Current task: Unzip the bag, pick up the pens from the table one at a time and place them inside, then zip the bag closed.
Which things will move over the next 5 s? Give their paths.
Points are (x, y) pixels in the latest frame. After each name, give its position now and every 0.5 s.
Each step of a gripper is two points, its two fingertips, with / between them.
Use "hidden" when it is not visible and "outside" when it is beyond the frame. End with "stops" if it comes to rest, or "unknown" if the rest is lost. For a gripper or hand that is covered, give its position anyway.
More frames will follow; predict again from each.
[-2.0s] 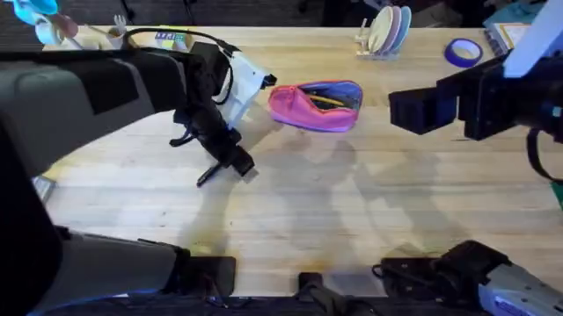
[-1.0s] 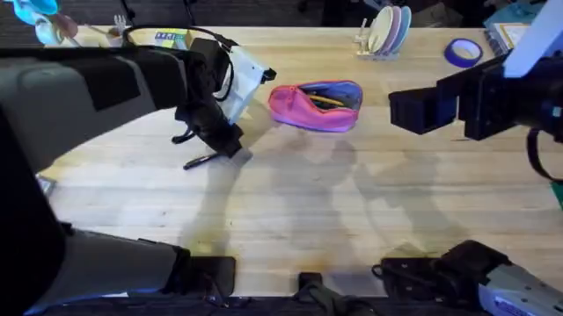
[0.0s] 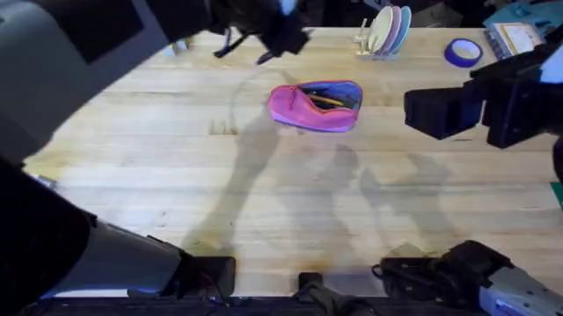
black pen: (284, 47) (340, 57) (354, 88) (333, 97) hidden hidden hidden hidden (328, 104) stops
robot's left gripper: (302, 36)/(302, 36) (361, 48)/(361, 48) (369, 81)/(369, 81) (345, 96)/(345, 96) (328, 95)/(330, 100) (321, 79)/(335, 112) (312, 71)/(330, 105) (302, 58)/(324, 94) (276, 54)/(299, 91) (227, 56)/(248, 87) (214, 45)/(232, 82)

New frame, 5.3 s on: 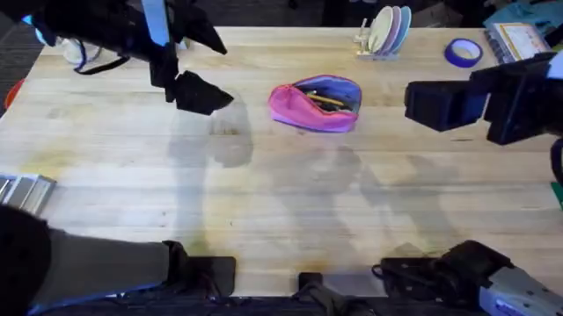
robot's left gripper: (227, 50)/(236, 93) (243, 68)/(244, 105) stops
robot's right gripper: (411, 86)/(473, 74) (405, 89)/(464, 76) (370, 88)/(422, 88) (295, 96)/(350, 94) (288, 91)/(341, 97) (271, 95)/(322, 102) (252, 96)/(298, 104) (263, 80)/(304, 93) (264, 93)/(298, 102) (281, 88)/(299, 94) (292, 90)/(292, 90)

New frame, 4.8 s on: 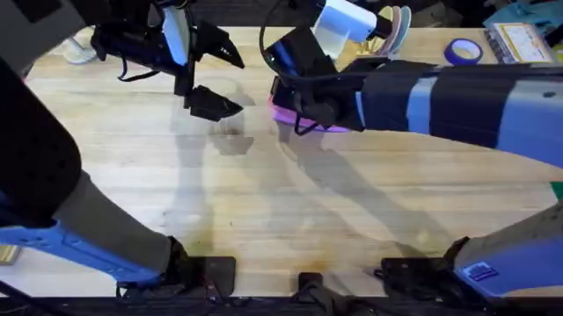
robot's left gripper: (244, 65)/(244, 104) (244, 65)/(244, 104) (244, 65)/(244, 104) (244, 65)/(244, 104) (244, 65)/(244, 103) (244, 64)/(244, 103) (256, 74)/(255, 110) (281, 77)/(281, 109) (281, 92)/(281, 93) stops
robot's right gripper: (289, 89)/(295, 91) (292, 90)/(292, 90) (291, 76)/(291, 76) (291, 77)/(291, 77) (291, 77)/(291, 77) (291, 77)/(291, 77) (291, 77)/(291, 77) (291, 77)/(291, 77) (291, 77)/(291, 77) (300, 82)/(300, 82) (369, 75)/(369, 75)

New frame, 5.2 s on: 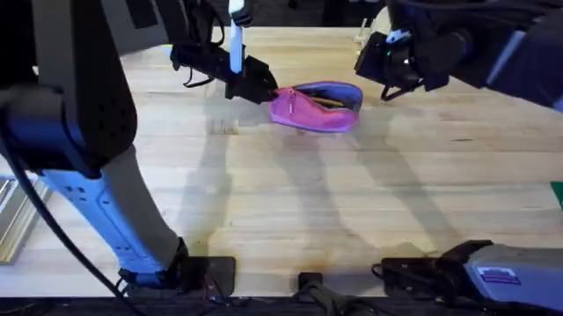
robot's left gripper: (281, 92)/(281, 92) (281, 92)/(281, 92) (281, 92)/(281, 92) (281, 92)/(281, 92) (281, 92)/(281, 92) (281, 92)/(281, 92) (280, 84)/(280, 99) (255, 88)/(257, 116) (239, 85)/(237, 118) stops
robot's right gripper: (370, 70)/(370, 70) (318, 60)/(368, 61) (293, 75)/(341, 82) (275, 102)/(319, 110) (263, 97)/(304, 106) (271, 93)/(312, 102) (271, 93)/(312, 103) (270, 94)/(310, 103) (264, 96)/(306, 104) (266, 91)/(308, 100) (266, 90)/(305, 100)

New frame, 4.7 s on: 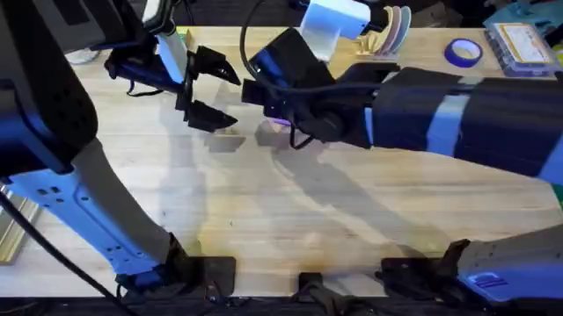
robot's left gripper: (240, 82)/(238, 116) (240, 82)/(239, 115) (240, 82)/(239, 115) (240, 81)/(239, 115) (250, 78)/(248, 113) (281, 67)/(280, 102) (285, 90)/(285, 101) (285, 94)/(285, 94) (287, 95)/(287, 95) (291, 95)/(291, 96) (292, 96)/(292, 96)
robot's right gripper: (263, 90)/(304, 99) (271, 88)/(307, 98) (287, 93)/(298, 96) (293, 94)/(293, 94) (297, 84)/(297, 84) (297, 85)/(297, 85) (296, 84)/(296, 84) (319, 82)/(319, 82) (358, 86)/(358, 86) (387, 90)/(387, 90) (386, 103)/(386, 103)

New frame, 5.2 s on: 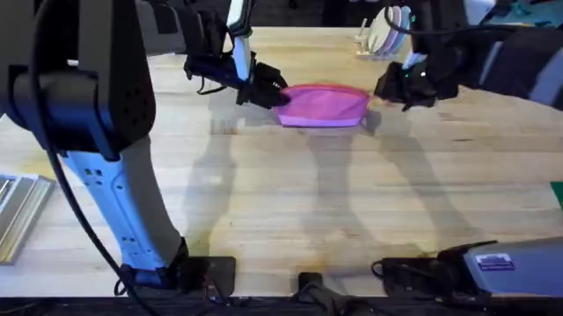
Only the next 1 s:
robot's left gripper: (292, 96)/(292, 96) (288, 95)/(288, 95) (286, 81)/(285, 111)
robot's right gripper: (388, 96)/(392, 97) (421, 66)/(472, 80) (414, 74)/(469, 79)

